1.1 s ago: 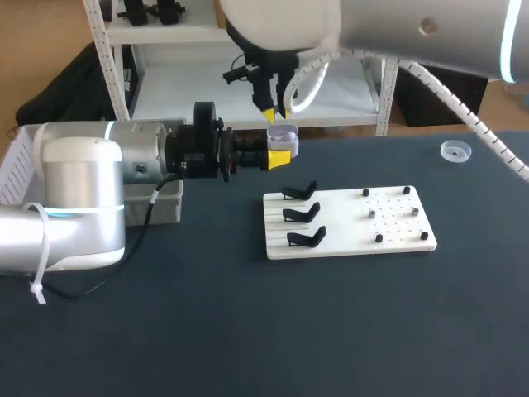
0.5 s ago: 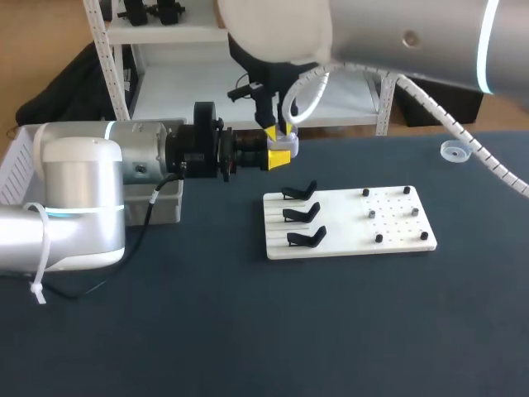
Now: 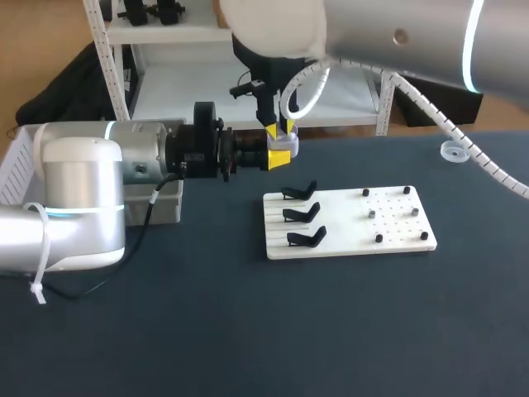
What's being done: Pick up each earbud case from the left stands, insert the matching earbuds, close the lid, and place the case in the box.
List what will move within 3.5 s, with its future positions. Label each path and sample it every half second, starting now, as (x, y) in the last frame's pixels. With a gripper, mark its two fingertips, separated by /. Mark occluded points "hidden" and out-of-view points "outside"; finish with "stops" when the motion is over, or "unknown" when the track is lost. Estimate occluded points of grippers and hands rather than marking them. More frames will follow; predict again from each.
lavender earbud case: (283, 141) (283, 141) (283, 141) (283, 141) (283, 141) (284, 142) (281, 142) (266, 127)
robot's left gripper: (289, 147)/(289, 155) (289, 148)/(289, 155) (289, 148)/(289, 155) (289, 148)/(290, 155) (289, 147)/(290, 155) (289, 147)/(290, 155) (289, 149)/(290, 156) (256, 120)/(257, 128)
robot's right gripper: (276, 135)/(285, 131) (275, 137)/(283, 133) (277, 140)/(285, 137) (274, 142)/(289, 136) (273, 101)/(289, 97) (287, 129)/(299, 127) (283, 135)/(297, 134) (293, 126)/(329, 132)

